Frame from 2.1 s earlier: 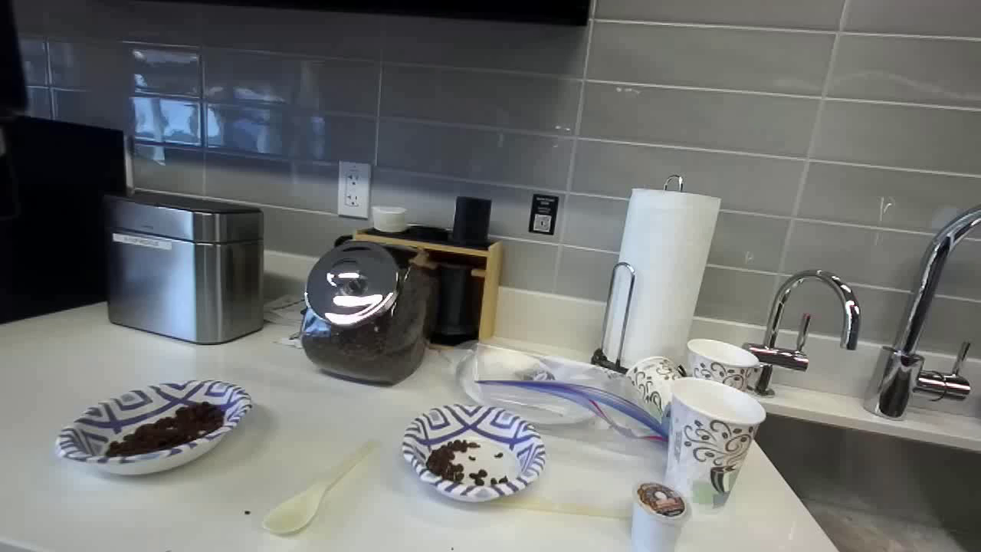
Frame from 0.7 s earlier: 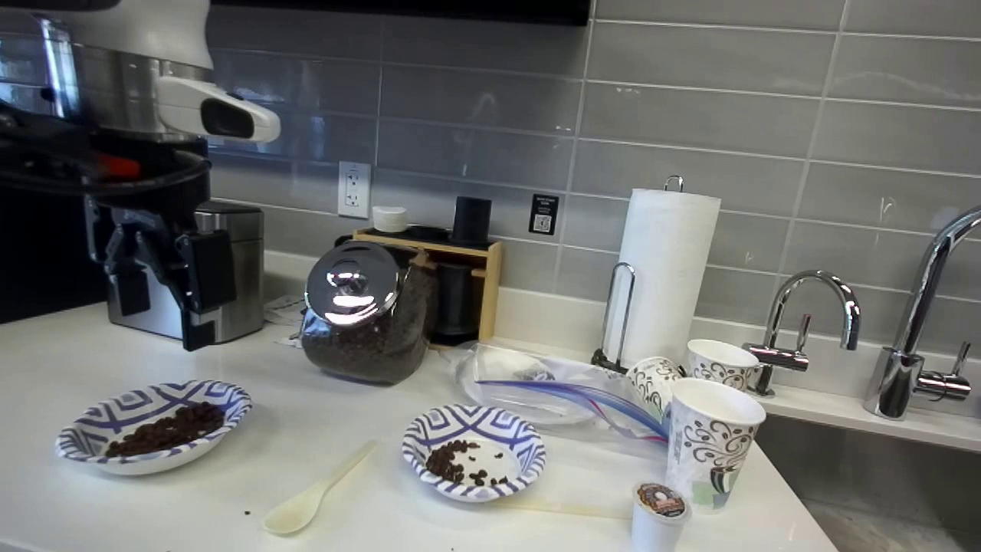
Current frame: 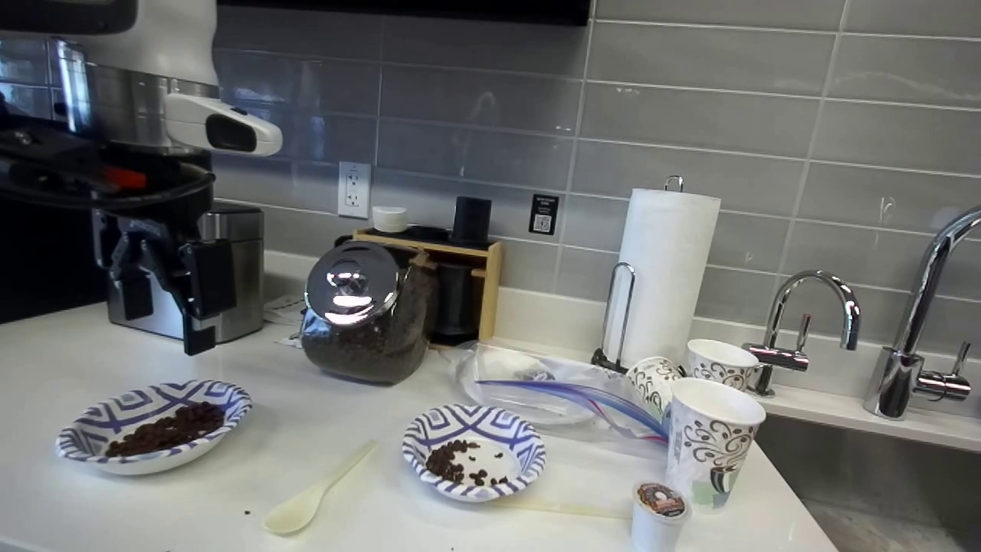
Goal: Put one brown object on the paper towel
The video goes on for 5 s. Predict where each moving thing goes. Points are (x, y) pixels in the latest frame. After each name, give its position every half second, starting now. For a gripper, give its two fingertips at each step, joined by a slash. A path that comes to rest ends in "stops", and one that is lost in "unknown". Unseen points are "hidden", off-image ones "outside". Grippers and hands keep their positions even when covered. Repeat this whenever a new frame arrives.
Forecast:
gripper: (200, 350)/(141, 319) (194, 368)/(144, 336) (193, 402)/(156, 370) (189, 427)/(158, 399) (194, 435)/(159, 405) (193, 440)/(164, 414) (194, 441)/(169, 420) (196, 438)/(175, 421) (192, 433)/(183, 425) (192, 428)/(188, 425) (201, 415)/(198, 412)

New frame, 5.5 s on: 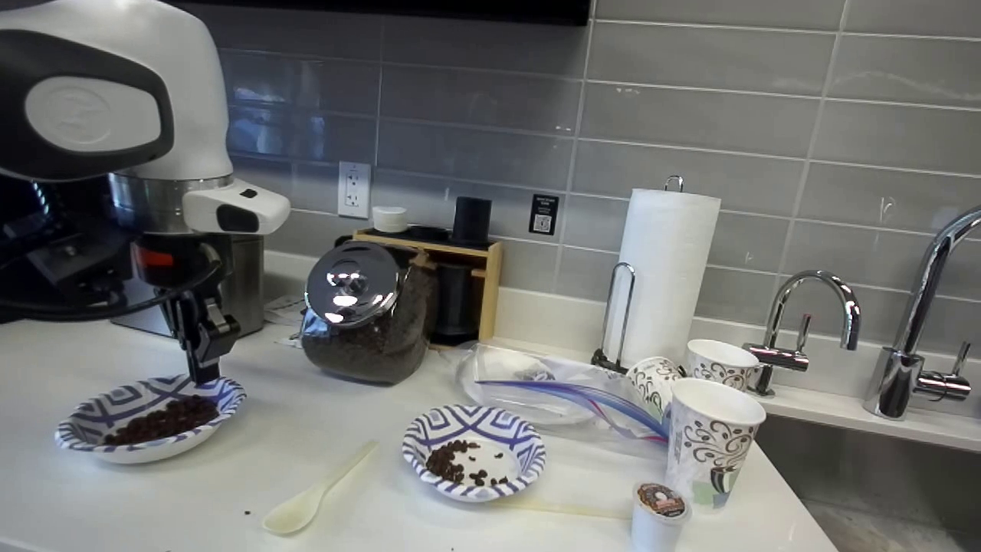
gripper: (207, 380)/(204, 378) (226, 395)/(223, 392) (237, 410)/(235, 406) (248, 433)/(245, 430) (261, 456)/(256, 454) (267, 493)/(262, 490) (282, 505)/(277, 502) (288, 500)/(283, 497) (294, 502)/(289, 499) (297, 501)/(292, 499) (311, 506)/(286, 497)

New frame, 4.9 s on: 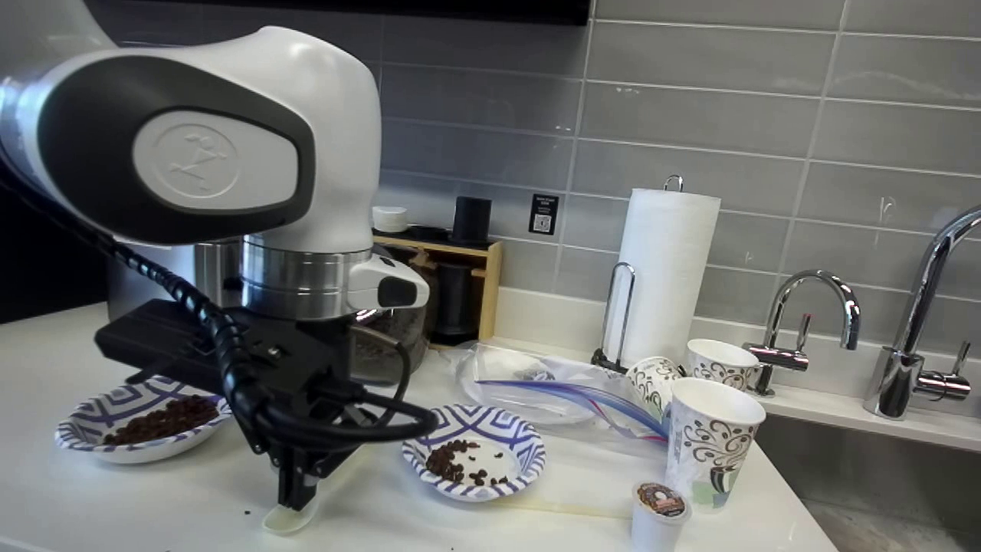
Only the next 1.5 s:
gripper: (303, 504)/(291, 499) (331, 508)/(269, 487) (345, 501)/(263, 472) (354, 458)/(267, 432)

